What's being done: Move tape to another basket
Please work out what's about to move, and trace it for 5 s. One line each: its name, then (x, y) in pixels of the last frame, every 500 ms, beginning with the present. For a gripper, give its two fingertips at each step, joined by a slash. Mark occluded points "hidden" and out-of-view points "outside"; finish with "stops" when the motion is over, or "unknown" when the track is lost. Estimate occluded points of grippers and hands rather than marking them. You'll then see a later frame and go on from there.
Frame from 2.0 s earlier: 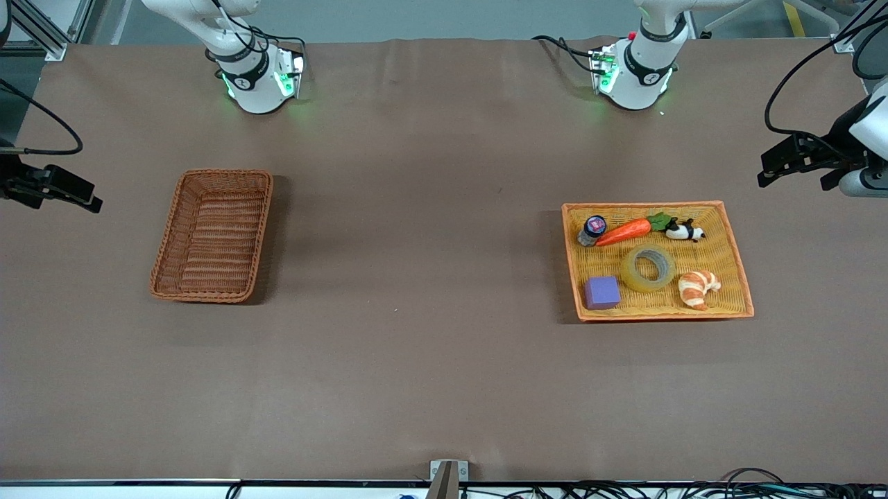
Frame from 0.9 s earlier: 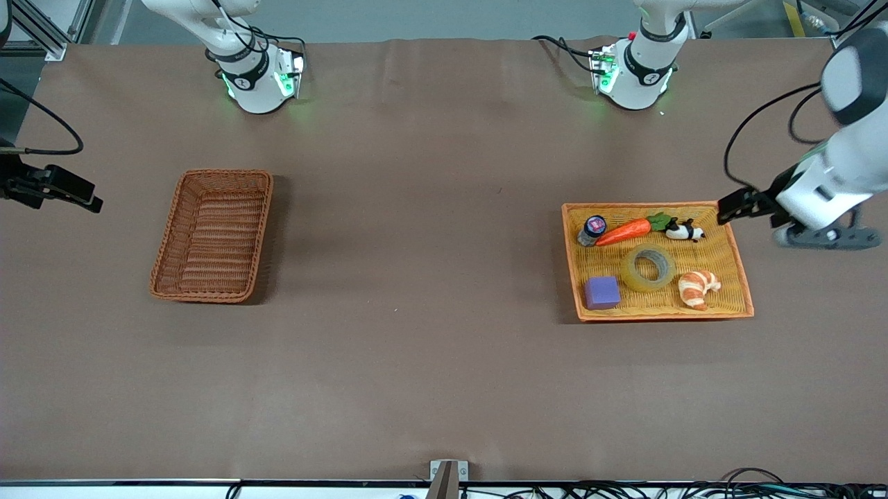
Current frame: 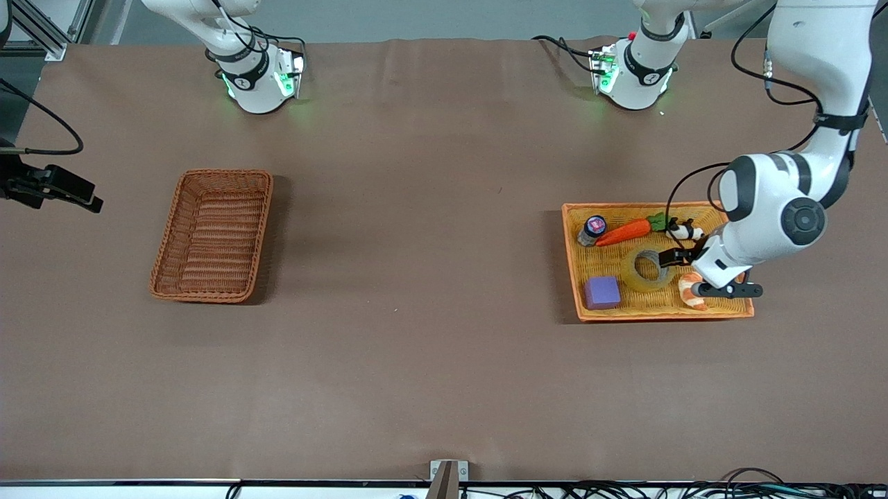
yellowish tape roll: (647, 269) (647, 269) (650, 269) (619, 258) (572, 247) (448, 237) hidden hidden (394, 233) stops
robot's left gripper: (663, 264)/(701, 265) (651, 263)/(683, 263) (664, 268)/(672, 268) (686, 260)/(696, 261) (592, 249)/(602, 251) (461, 240)/(469, 241) (416, 233)/(424, 235) (397, 232)/(416, 237) (433, 233)/(474, 241) (532, 262)/(582, 265) (658, 276)/(712, 274)
robot's right gripper: (43, 203)/(98, 207) (43, 203)/(98, 207) (43, 203)/(98, 207) (43, 203)/(98, 207) (43, 203)/(98, 207) (44, 203)/(98, 207) (44, 205)/(98, 209) (51, 214)/(105, 218) (115, 232)/(167, 231) (276, 236)/(320, 232) (333, 230)/(371, 223)

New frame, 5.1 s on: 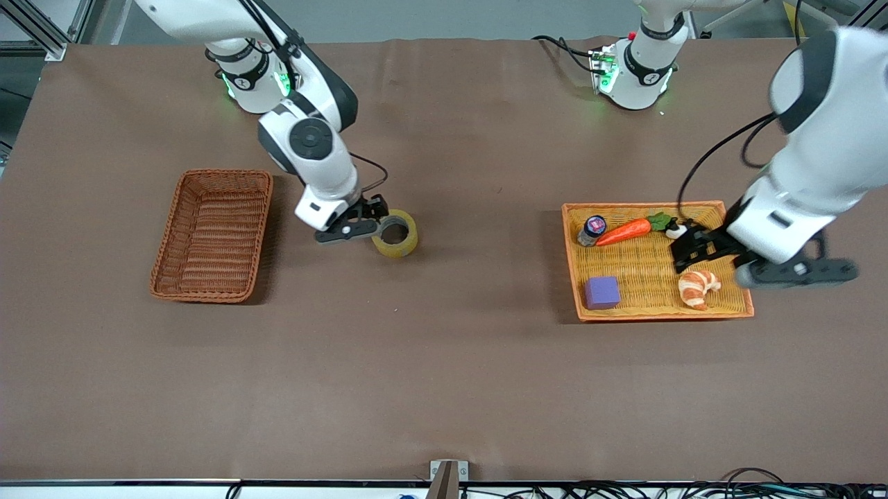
yellowish tape roll: (394, 233) (394, 234) (393, 235) (388, 241) (352, 253) (270, 257) (218, 244) (218, 236) stops
robot's left gripper: (677, 269)/(732, 268) (738, 220)/(798, 218) (737, 192)/(795, 192) (732, 186)/(790, 188) (715, 185)/(773, 189) (718, 187)/(776, 190) (722, 189)/(780, 192) (730, 192)/(788, 194) (736, 193)/(794, 194) stops
robot's right gripper: (339, 229)/(376, 221) (359, 232)/(394, 223) (362, 243)/(392, 237) (373, 246)/(381, 245) (328, 257)/(337, 258) (238, 261)/(248, 261) (183, 246)/(193, 245) (185, 240)/(193, 239) (198, 241)/(212, 240) (146, 246)/(187, 245) (65, 233)/(117, 234)

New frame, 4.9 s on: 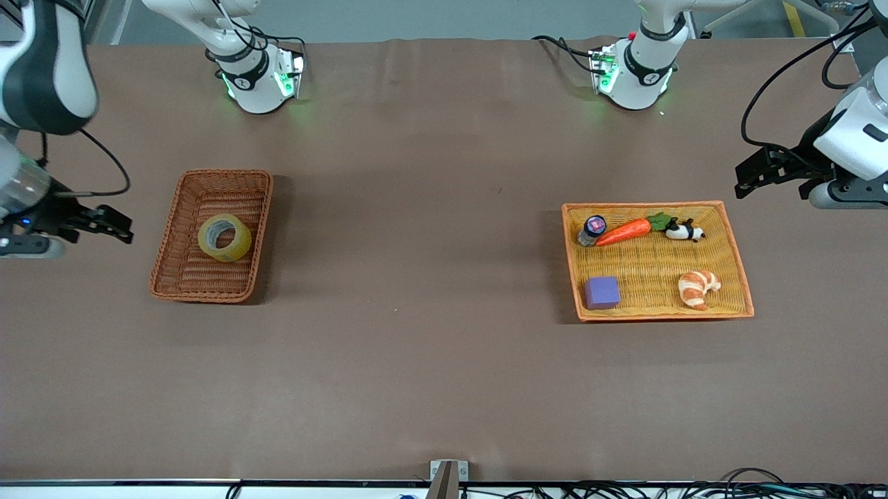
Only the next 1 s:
robot's right gripper: (80, 238)/(130, 239) (40, 195)/(97, 199) (30, 185)/(88, 190)

